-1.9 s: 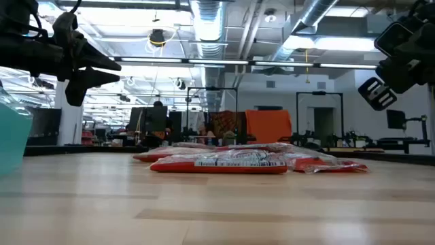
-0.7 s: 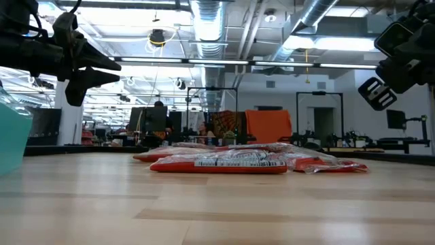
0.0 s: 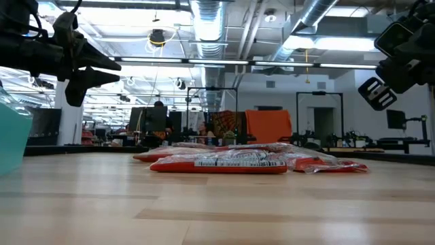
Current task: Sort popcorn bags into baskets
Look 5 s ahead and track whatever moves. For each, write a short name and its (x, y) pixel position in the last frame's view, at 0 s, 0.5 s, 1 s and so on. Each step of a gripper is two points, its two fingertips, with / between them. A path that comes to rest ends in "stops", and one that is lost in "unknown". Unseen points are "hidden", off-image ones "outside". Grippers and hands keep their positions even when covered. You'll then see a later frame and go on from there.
red popcorn bag: (177, 154) (177, 154) (177, 154) (177, 154) (177, 154) (175, 154) (176, 152) (181, 138) (177, 90) (105, 44) (28, 53)
robot's left gripper: (120, 77)/(120, 69) (120, 80)/(121, 71) (123, 62)/(123, 47) (169, 20)/outside (206, 88)/(211, 75) (198, 146)/(198, 141) (177, 167)/(175, 166) (182, 146)/(182, 146) (184, 94)/(184, 94) (132, 41)/(132, 41) outside
robot's right gripper: (398, 50)/(382, 65) (398, 50)/(382, 65) (370, 61)/(359, 74) (370, 61)/(360, 75) (369, 61)/(361, 76) (369, 62)/(361, 77) (369, 62)/(361, 76) (369, 62)/(361, 76) (369, 63)/(361, 77) (369, 62)/(360, 76) (363, 65)/(355, 78)

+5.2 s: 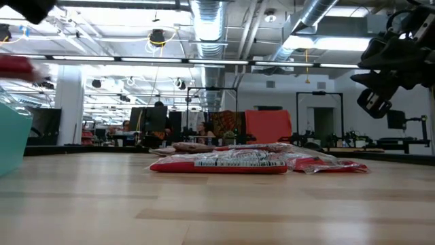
red popcorn bag: (5, 67) (1, 76) (1, 88) hidden hidden hidden hidden hidden hidden hidden hidden
red and tan popcorn bag: (194, 148) (194, 148) (194, 148) (194, 148) (194, 148) (194, 148) (194, 148) (195, 149) (198, 148) (203, 148) (211, 147)
red and tan popcorn bag: (172, 151) (172, 151) (172, 151) (172, 151) (172, 151) (172, 151) (172, 151) (172, 151) (172, 151) (180, 152) (189, 152)
robot's left gripper: outside outside outside outside outside (135, 53)/(147, 45) (174, 110)/(192, 102) (179, 151)/(200, 144) (177, 137)/(197, 130) (182, 155)/(203, 148) (193, 156)/(198, 154)
robot's right gripper: (360, 67)/(353, 80) (356, 69)/(349, 82) (356, 69)/(349, 82) (356, 69)/(350, 82) (353, 70)/(347, 83) stops

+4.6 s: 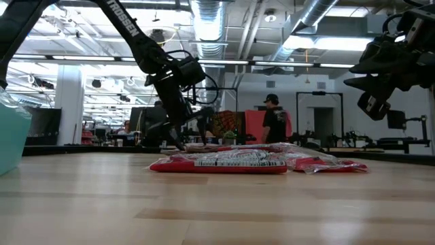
red and tan popcorn bag: (205, 148) (213, 147) (216, 131) (154, 54) (56, 29) (23, 48) (8, 74) hidden hidden hidden hidden
red and tan popcorn bag: (182, 152) (191, 152) stops
red popcorn bag: (253, 148) (259, 148) (263, 148) stops
robot's left gripper: (185, 155)/(205, 147) (196, 155)/(198, 154) (204, 133)/(204, 133) (148, 56)/(148, 56) outside outside outside outside outside (133, 66)/(146, 57) (167, 126)/(188, 120)
robot's right gripper: (351, 72)/(346, 84) (351, 73)/(346, 86) (351, 74)/(346, 87) (351, 75)/(346, 87) (351, 75)/(346, 88) (351, 75)/(346, 88) (351, 75)/(346, 88) (351, 75)/(347, 88) (349, 76)/(345, 88) (346, 64)/(341, 77) (346, 64)/(341, 76)

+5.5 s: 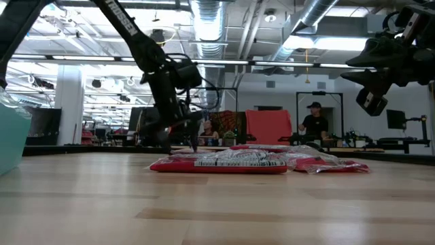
red and tan popcorn bag: (192, 152) (194, 150) (195, 148) (168, 104) (83, 53) hidden hidden hidden (2, 93) (3, 96) (4, 97)
robot's left gripper: (174, 158)/(196, 152) (180, 160)/(188, 158) (188, 154)/(188, 154) (166, 107)/(166, 107) (44, 32)/(44, 32) outside outside outside outside outside outside

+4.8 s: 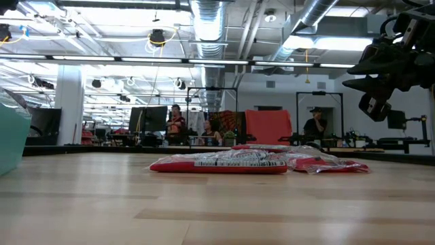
robot's left gripper: outside outside outside outside (171, 87)/(185, 75) (249, 107)/(256, 108) (268, 136)/(266, 149) (268, 151)/(267, 161) (255, 161)/(255, 162) (254, 123)/(254, 123) (246, 102)/(247, 101)
robot's right gripper: (348, 72)/(344, 85) (348, 72)/(344, 85) (348, 72)/(344, 85) (348, 72)/(344, 85) (348, 71)/(343, 86) (349, 70)/(343, 87) (349, 71)/(343, 87) (350, 70)/(344, 87) (349, 70)/(344, 87) (349, 71)/(344, 86) (334, 74)/(331, 84)

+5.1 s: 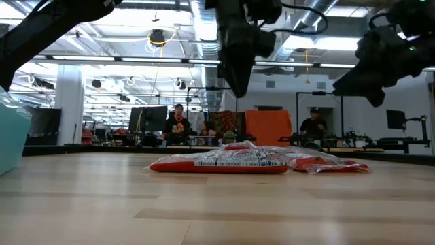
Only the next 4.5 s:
robot's left gripper: (241, 97)/(243, 95) (223, 99)/(231, 87) (235, 103)/(246, 84) (239, 124)/(251, 100) (262, 49)/(262, 15) (217, 43)/(212, 7) (231, 92)/(235, 63) (240, 102)/(246, 74) (239, 104)/(246, 76) (237, 105)/(245, 77)
robot's right gripper: (333, 86)/(333, 94) (318, 118)/(329, 130) (298, 135)/(312, 147) (294, 149)/(309, 161) (290, 141)/(305, 156) (290, 140)/(304, 156) (289, 140)/(303, 156) (284, 146)/(298, 161) (287, 150)/(292, 156) (283, 135)/(284, 135)

